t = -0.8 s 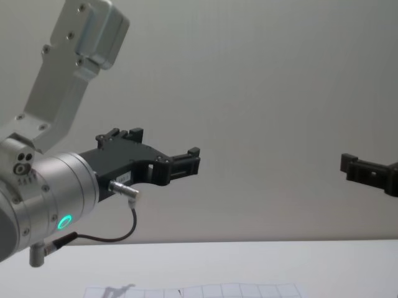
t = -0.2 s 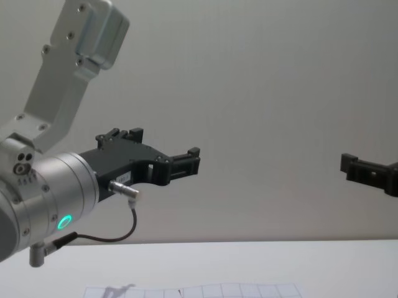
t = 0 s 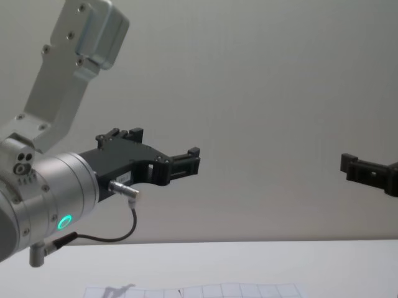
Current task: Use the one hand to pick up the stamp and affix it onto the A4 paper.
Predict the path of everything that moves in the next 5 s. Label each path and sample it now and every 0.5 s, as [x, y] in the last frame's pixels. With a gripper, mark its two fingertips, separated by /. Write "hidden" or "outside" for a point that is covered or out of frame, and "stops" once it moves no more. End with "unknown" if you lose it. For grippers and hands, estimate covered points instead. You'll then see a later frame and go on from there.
wooden block stamp: hidden hidden hidden hidden hidden hidden hidden hidden hidden [389, 285] [347, 263]
right gripper: [345, 162]/[397, 148] [345, 162]/[397, 148] [350, 165]/[397, 150] outside outside outside outside outside outside outside [347, 264]/[361, 255]

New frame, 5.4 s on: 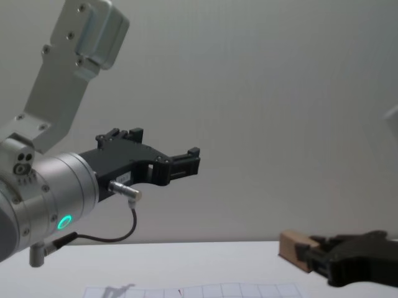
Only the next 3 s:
wooden block stamp: [299, 251] [280, 276] [266, 284] [280, 244] [330, 209] [381, 252] hidden
white grid paper: [200, 292] [198, 292] [194, 291] stops
right gripper: [298, 251]/[313, 243] [278, 281]/[293, 273] [265, 289]/[279, 282] [279, 245]/[294, 238] [330, 209]/[345, 203] [385, 254]/[393, 247] outside

